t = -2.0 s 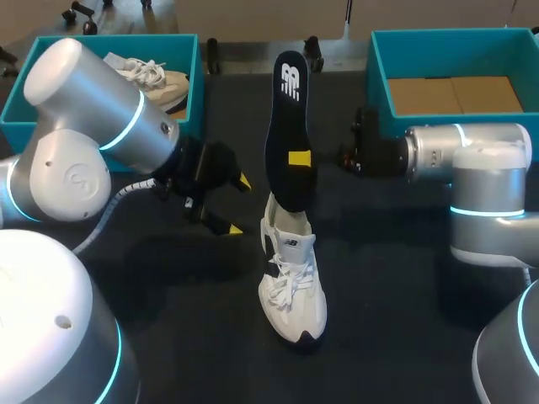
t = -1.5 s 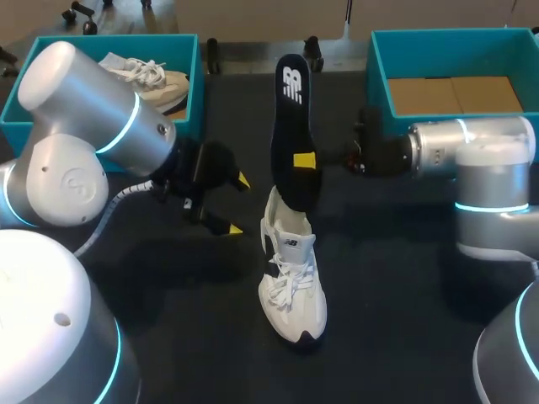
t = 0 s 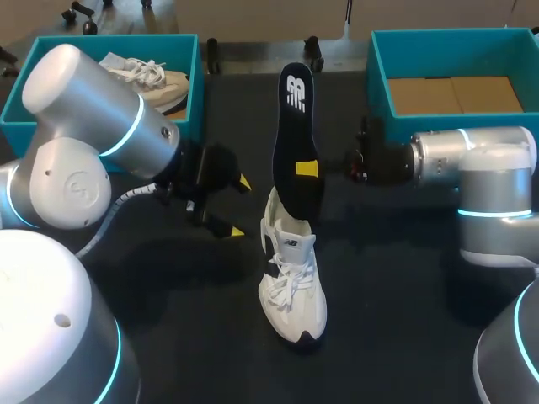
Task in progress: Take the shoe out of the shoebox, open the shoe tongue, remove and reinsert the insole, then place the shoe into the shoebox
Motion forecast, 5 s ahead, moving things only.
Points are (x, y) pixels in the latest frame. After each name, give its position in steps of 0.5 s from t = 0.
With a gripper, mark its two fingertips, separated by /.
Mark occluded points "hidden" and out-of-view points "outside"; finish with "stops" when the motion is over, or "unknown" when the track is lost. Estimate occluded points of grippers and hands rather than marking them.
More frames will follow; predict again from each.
black insole: (298, 145) (293, 147) (290, 149) (286, 153) (283, 156) (280, 170) (284, 179) (285, 190) (286, 198) stops
robot's right gripper: (296, 169)/(296, 168) (292, 173)/(292, 172) (288, 169)/(288, 168) (284, 178)/(284, 178) (282, 180)/(282, 179) (279, 192)/(279, 191) (282, 201)/(282, 201) (285, 218)/(285, 218) (285, 224)/(286, 223) (283, 218)/(284, 214) (283, 207)/(284, 203)

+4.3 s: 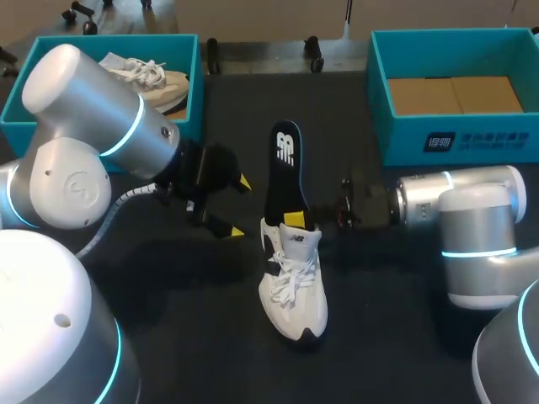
black insole: (287, 197) (286, 196) (286, 201) (286, 210) (286, 217) (285, 217) (286, 224) (288, 236) (286, 236) (288, 237) (289, 241)
robot's right gripper: (285, 220)/(286, 217) (283, 209)/(284, 203) (282, 207)/(282, 206) (286, 221)/(286, 220) (284, 226)/(284, 225) (281, 217)/(281, 215) (280, 213)/(280, 213) (283, 231)/(283, 231) (279, 218)/(279, 215) (284, 216)/(284, 216) (282, 231)/(282, 231)

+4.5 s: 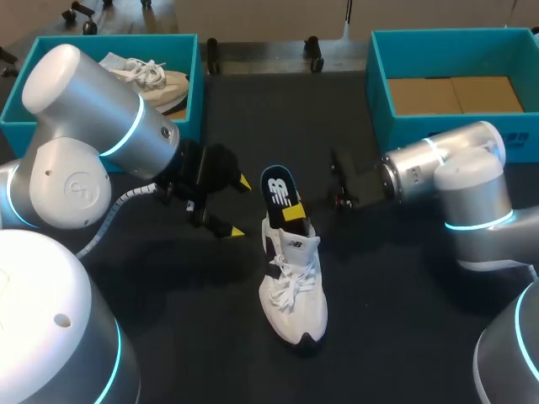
black insole: (288, 237) (289, 241) (289, 245) (290, 249) (290, 260) (291, 253) stops
robot's right gripper: (284, 216)/(284, 216) (282, 231)/(282, 231) (281, 218)/(281, 216) (284, 221)/(284, 221) (284, 235)/(284, 235) (279, 220)/(281, 219) (282, 210)/(283, 210) (287, 215)/(289, 214) (289, 226)/(291, 225) (291, 233)/(293, 232) (289, 228)/(289, 228)

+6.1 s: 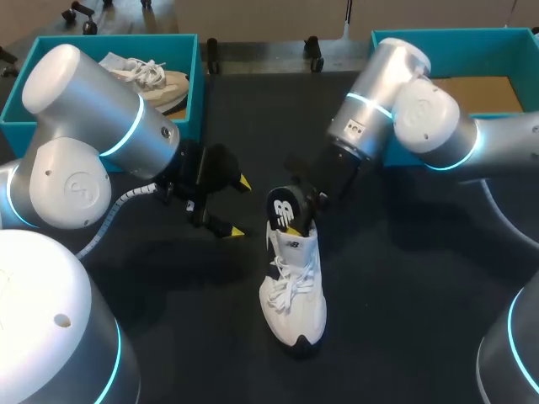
robot's right gripper: (287, 248)/(290, 248) (283, 235)/(287, 233) (289, 231)/(289, 231) (289, 246)/(289, 246) (285, 248)/(287, 247) (284, 235)/(287, 232) (288, 223)/(291, 221) (282, 222)/(283, 221) (278, 220)/(280, 217) (273, 207)/(277, 202) (273, 187)/(279, 183)

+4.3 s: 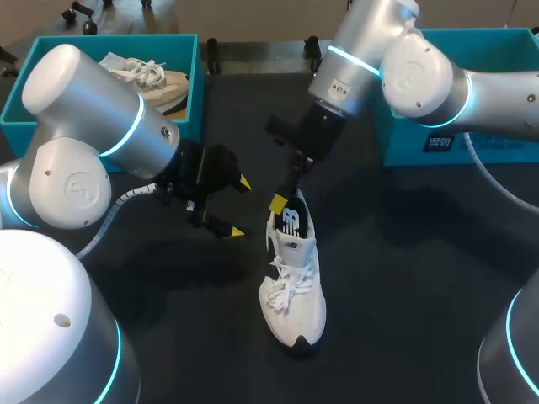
robot's left gripper: (246, 193)/(240, 233) (246, 193)/(240, 233) (246, 193)/(240, 233) (246, 193)/(240, 233) (246, 192)/(240, 232) (224, 177)/(218, 218) (194, 154)/(188, 194) (181, 141)/(177, 182) stops
robot's right gripper: (275, 214)/(278, 210) (270, 194)/(275, 189) (285, 188)/(287, 187) (296, 187)/(296, 187) (296, 189)/(296, 189) (299, 199)/(299, 199) (290, 203)/(290, 203) (295, 210)/(295, 210) (289, 226)/(289, 226) (289, 236)/(289, 236) (292, 226)/(292, 226)

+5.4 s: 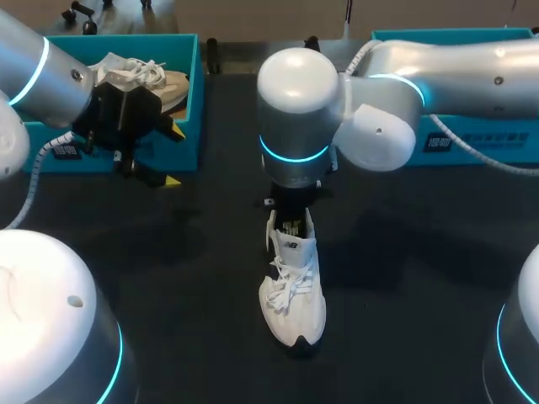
robot's right gripper: (291, 225)/(291, 225) (290, 220)/(290, 220) (292, 239)/(292, 239) (291, 233)/(291, 233) (291, 232)/(291, 232) (282, 246)/(306, 245) (274, 250)/(320, 248) (274, 254)/(321, 252) (271, 252)/(320, 251) (268, 256)/(314, 257) (288, 256)/(304, 257)

